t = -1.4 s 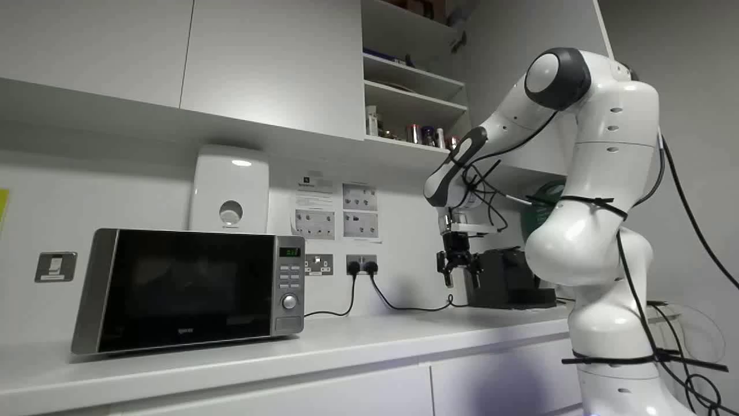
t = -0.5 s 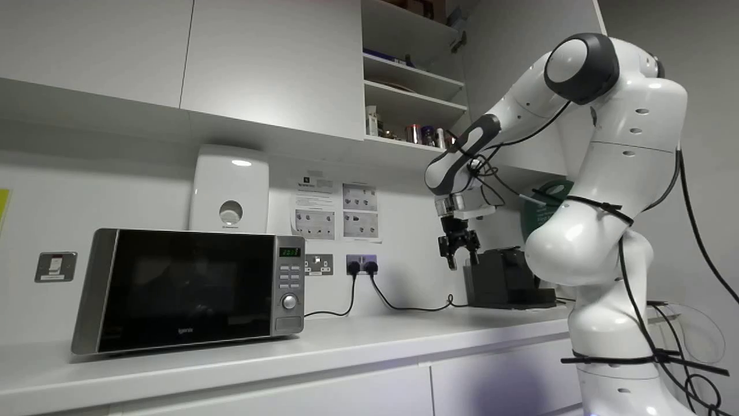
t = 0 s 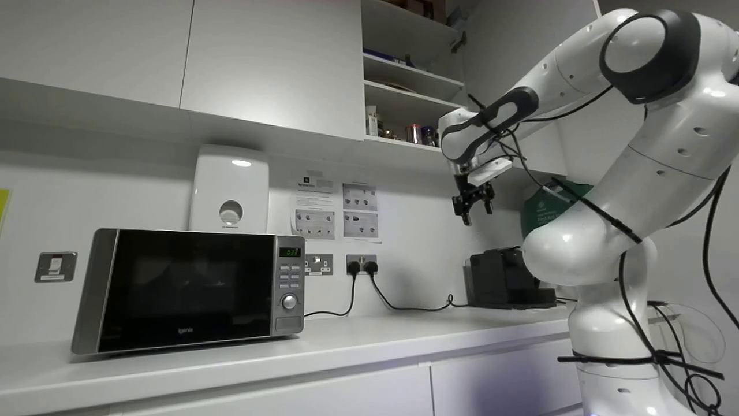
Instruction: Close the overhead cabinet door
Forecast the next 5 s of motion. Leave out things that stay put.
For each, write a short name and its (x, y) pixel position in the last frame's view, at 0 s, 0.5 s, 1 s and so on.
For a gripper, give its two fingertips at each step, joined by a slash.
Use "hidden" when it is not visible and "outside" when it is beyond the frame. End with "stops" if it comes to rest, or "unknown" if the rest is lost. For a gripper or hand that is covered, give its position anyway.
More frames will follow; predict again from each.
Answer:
gripper: (488, 215)/(469, 226) (512, 174)/(488, 187) (533, 140)/(505, 154) (543, 121)/(512, 132) (553, 107)/(520, 117) (589, 102)/(552, 111) (620, 83)/(580, 92) (639, 73)/(597, 80) (635, 67)/(594, 73) (636, 71)/(596, 76) (617, 81)/(581, 83)

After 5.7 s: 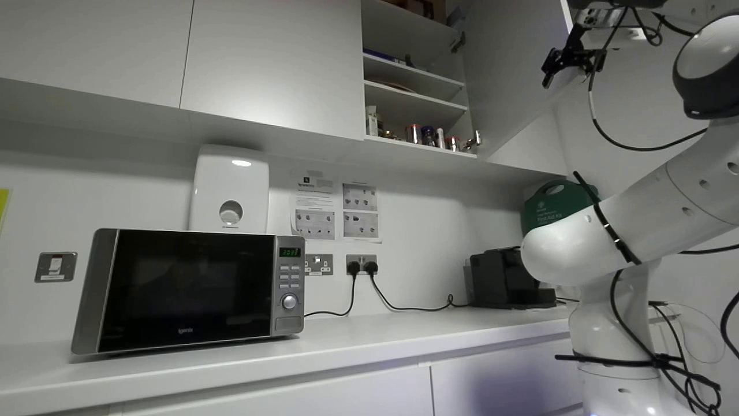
white cabinet door: (516, 51) (495, 49) (467, 50) (453, 55) (453, 55) (453, 55) (453, 55) (432, 67) (423, 75) stops
gripper: (576, 88)/(546, 89) (530, 88)/(505, 92) (477, 114)/(458, 119) (460, 138)/(443, 143) (465, 121)/(446, 126) (490, 89)/(469, 94) (471, 97)/(451, 101) (433, 124)/(416, 128) (402, 130)/(387, 135) (396, 132)/(382, 138) (398, 139)/(385, 144)

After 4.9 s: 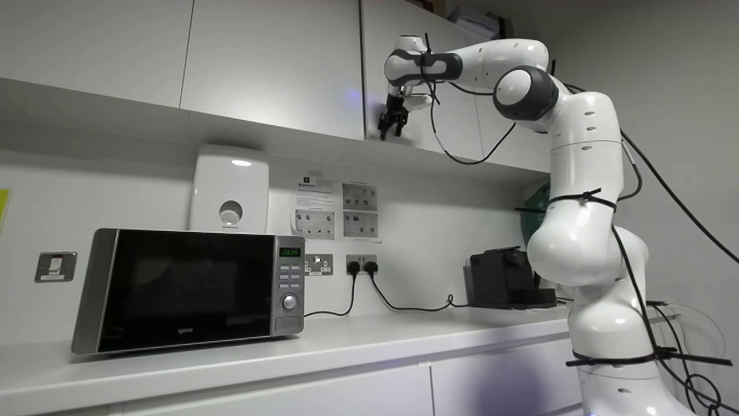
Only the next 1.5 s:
gripper: (398, 137)/(384, 141) (396, 143)/(383, 149) (408, 145)/(393, 149) (429, 164)/(412, 167)

